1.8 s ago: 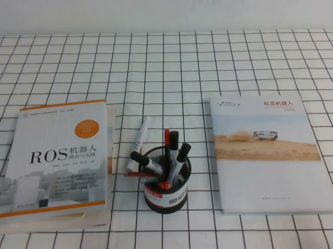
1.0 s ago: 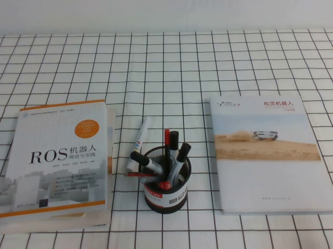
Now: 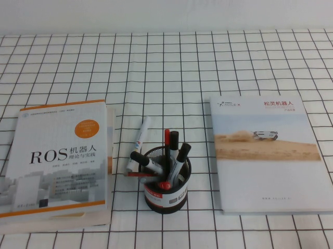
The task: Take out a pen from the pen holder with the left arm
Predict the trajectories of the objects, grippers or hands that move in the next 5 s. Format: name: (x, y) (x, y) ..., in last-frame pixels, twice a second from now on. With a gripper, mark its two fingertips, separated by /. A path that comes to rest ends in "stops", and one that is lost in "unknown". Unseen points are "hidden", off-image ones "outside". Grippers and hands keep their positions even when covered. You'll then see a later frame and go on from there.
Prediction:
red pencil: (151, 175) (151, 175) (151, 175) (153, 175) (154, 176) (154, 176) (153, 175) (151, 175) (151, 174) (150, 173) (147, 167)
black robot gripper: outside outside (63, 115)/(71, 117) (81, 129)/(96, 131) (103, 147)/(129, 149) (113, 153)/(142, 157) (114, 152)/(142, 157) (114, 151)/(143, 158) (124, 157)/(144, 160) (130, 157)/(143, 159) (130, 153)/(138, 155)

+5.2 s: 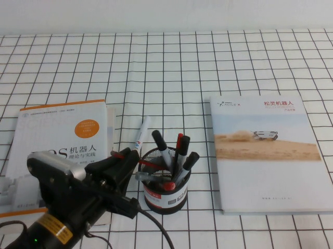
red pencil: (145, 163) (123, 127) (120, 87) (118, 80) (123, 107) (126, 121) (130, 126) (135, 128) (139, 131) stops
black robot gripper: (127, 150)/(135, 153) (101, 116)/(111, 119) (105, 66)/(115, 69) (114, 53)/(122, 56) (126, 79)/(130, 80) (131, 94)/(137, 96) (126, 91)/(131, 92) (117, 83)/(122, 83) (108, 74)/(113, 74) (58, 118)/(62, 121) (25, 170)/(32, 172)

